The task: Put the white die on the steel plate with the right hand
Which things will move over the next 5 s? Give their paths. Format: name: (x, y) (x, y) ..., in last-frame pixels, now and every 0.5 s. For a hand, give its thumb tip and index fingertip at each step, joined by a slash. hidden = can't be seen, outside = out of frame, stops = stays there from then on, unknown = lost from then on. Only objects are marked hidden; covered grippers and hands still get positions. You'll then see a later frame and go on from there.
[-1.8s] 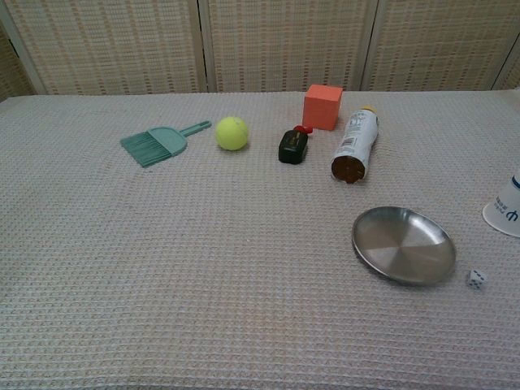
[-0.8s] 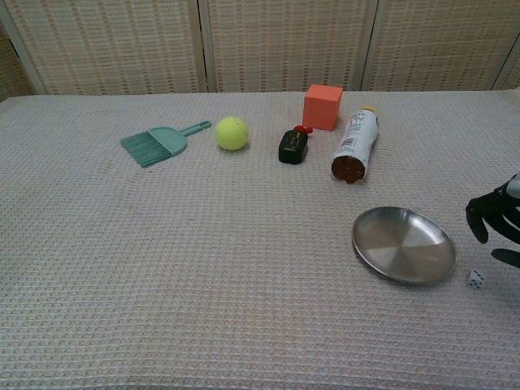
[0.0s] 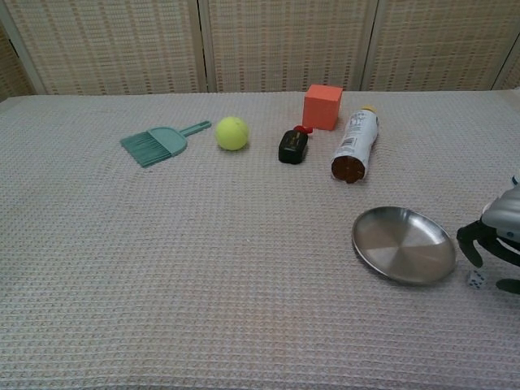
white die: (476, 280) (476, 280) (476, 280) (476, 282) (478, 282) (455, 259) (402, 242) (372, 238) (386, 235) stops
right robot hand: (497, 284)/(479, 266) (496, 290)/(483, 274) (489, 280)/(473, 262) (486, 287)/(468, 270) (485, 290)/(471, 272) (460, 267)/(451, 249) (452, 238)/(429, 201) (482, 220)/(440, 163) (517, 215)/(476, 163) (518, 211)/(499, 173) (518, 209)/(508, 176)

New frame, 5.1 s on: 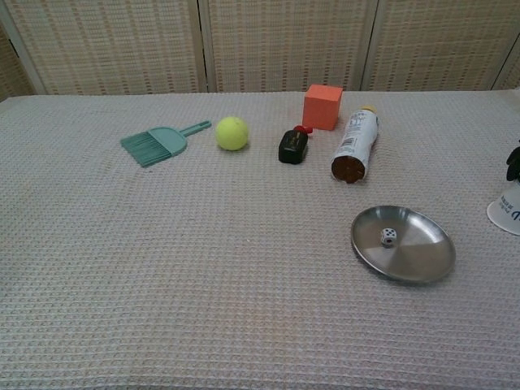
round steel plate: (402, 244) (402, 244) (402, 244) (402, 243) (401, 242) (400, 242) (398, 247) (396, 255) (407, 254) (409, 266) (419, 261)
white paper cup with blue print: (517, 205) (497, 192) (433, 201) (395, 222) (382, 218) (382, 212) (383, 222) (382, 230) (391, 228) (398, 235) (405, 229)
right robot hand: (518, 210)/(509, 179) (510, 201)/(488, 168) (448, 210)/(422, 176) (409, 231)/(382, 198) (390, 229)/(365, 202) (389, 226)/(365, 202) (389, 235)/(364, 213) (389, 243)/(362, 221) (397, 239)/(371, 219) (405, 247)/(377, 226) (412, 242)/(385, 221)

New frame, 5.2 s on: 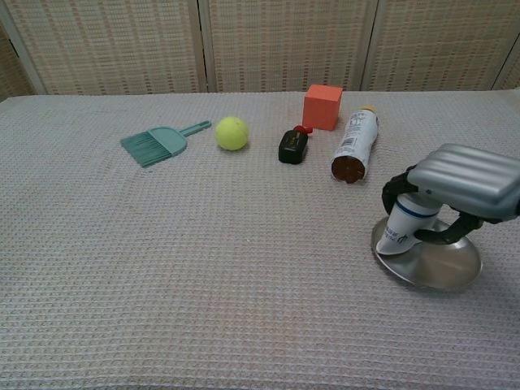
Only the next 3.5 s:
white paper cup with blue print: (408, 223) (415, 227) (420, 224) (423, 228) (451, 192) (513, 192) (514, 211) (511, 216)
right robot hand: (415, 234)/(389, 214) (423, 241)/(395, 219) (428, 235)/(401, 214) (430, 241)/(403, 219) (458, 204)/(435, 182) (518, 198)/(508, 175) (518, 218)/(506, 195) (518, 203)/(505, 140)

